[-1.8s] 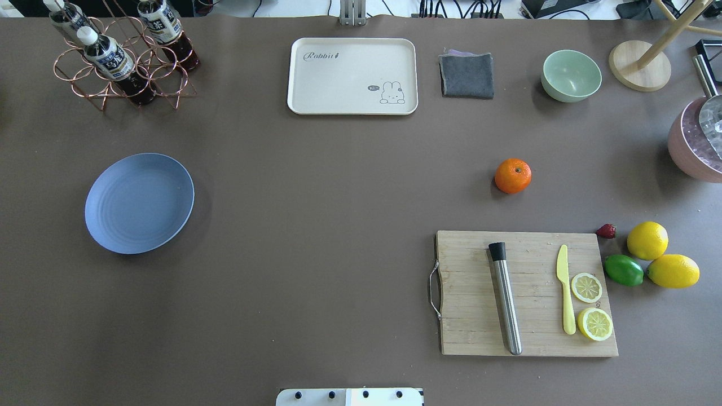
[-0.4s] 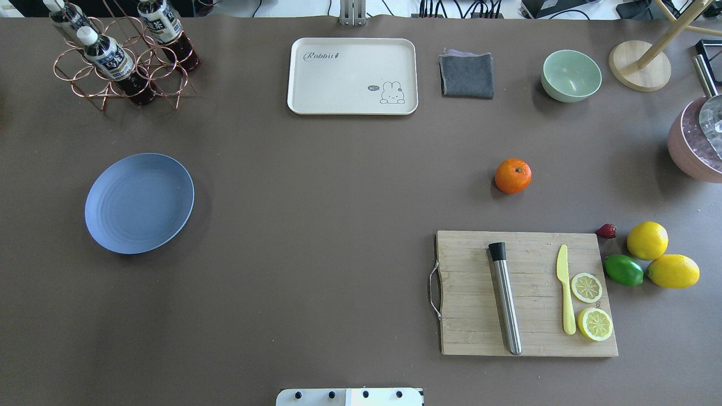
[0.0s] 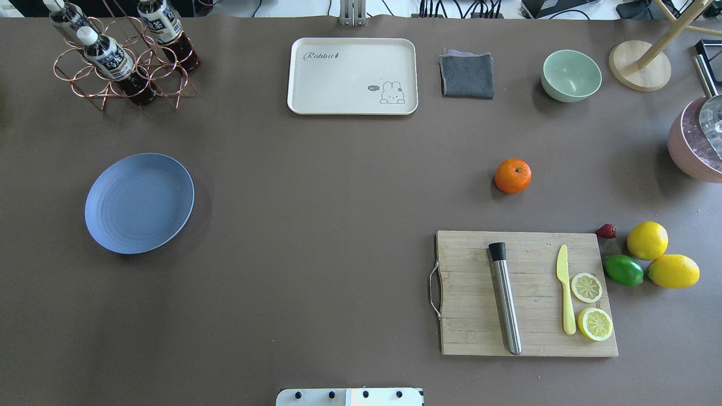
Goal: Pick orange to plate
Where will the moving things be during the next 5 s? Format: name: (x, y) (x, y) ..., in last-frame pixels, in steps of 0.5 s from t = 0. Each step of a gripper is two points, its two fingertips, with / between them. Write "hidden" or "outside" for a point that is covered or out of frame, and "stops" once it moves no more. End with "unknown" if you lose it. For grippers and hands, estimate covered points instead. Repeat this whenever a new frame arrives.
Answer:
blue plate: (140, 203) (140, 203) (140, 203) (140, 203) (140, 203) (140, 203) (140, 203) (140, 203) (140, 203) (143, 205) (157, 198)
robot's left gripper: outside outside outside outside outside outside outside (31, 159)/(61, 169) (89, 187)/(116, 196) (102, 192)/(121, 198) (113, 189)/(115, 189)

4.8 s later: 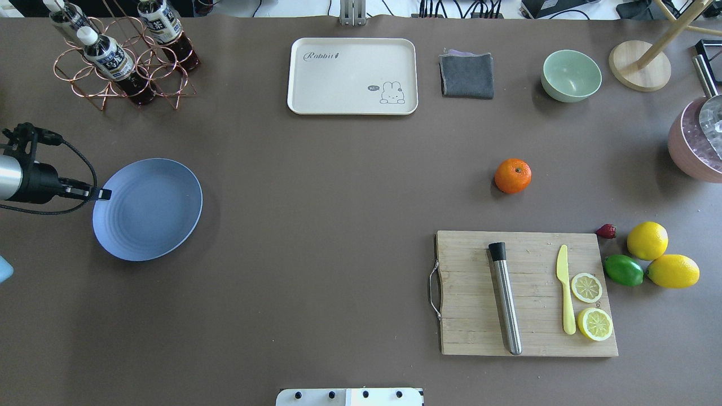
blue plate: (148, 209) (176, 175) (208, 145) (291, 169) (337, 191) (358, 201) (360, 203) (362, 209) (364, 218) stops
robot's left gripper: (114, 195)/(116, 195) (114, 156)/(115, 156) (162, 139)/(163, 138) (244, 165)/(245, 165) (292, 188)/(293, 188) (310, 203)/(312, 202) (310, 202)/(312, 202) (313, 207)/(315, 207) (318, 217)/(319, 216) (308, 216)/(327, 214) (295, 212)/(332, 208)
robot's right gripper: outside outside (721, 121)/outside (618, 110)/(665, 114) (549, 117)/(593, 123) (512, 140)/(554, 146) (492, 163)/(533, 166) (496, 170)/(537, 172) stops

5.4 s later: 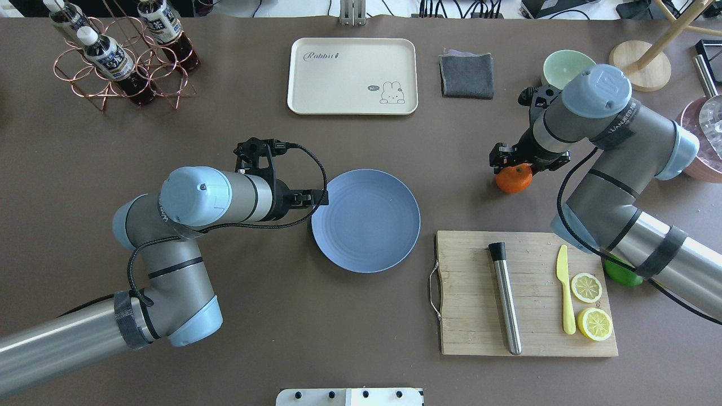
orange: (513, 176) (498, 171) (445, 192) (407, 207) (387, 213) (371, 217) (364, 213) stops
robot's left gripper: (289, 202)/(326, 200) (262, 175)/(298, 177) (213, 130)/(250, 143) (169, 116)/(208, 128) (138, 111)/(176, 124) (129, 110)/(168, 123) (127, 110)/(165, 123) (120, 119)/(158, 131) (53, 110)/(91, 122) outside outside
robot's right gripper: (496, 169)/(527, 172) (481, 163)/(513, 165) (430, 183)/(464, 187) (377, 202)/(411, 205) (356, 206)/(390, 208) (356, 211)/(389, 213) (339, 205)/(381, 209) (394, 177)/(439, 184) (532, 177)/(579, 174) (664, 176)/(711, 168) outside

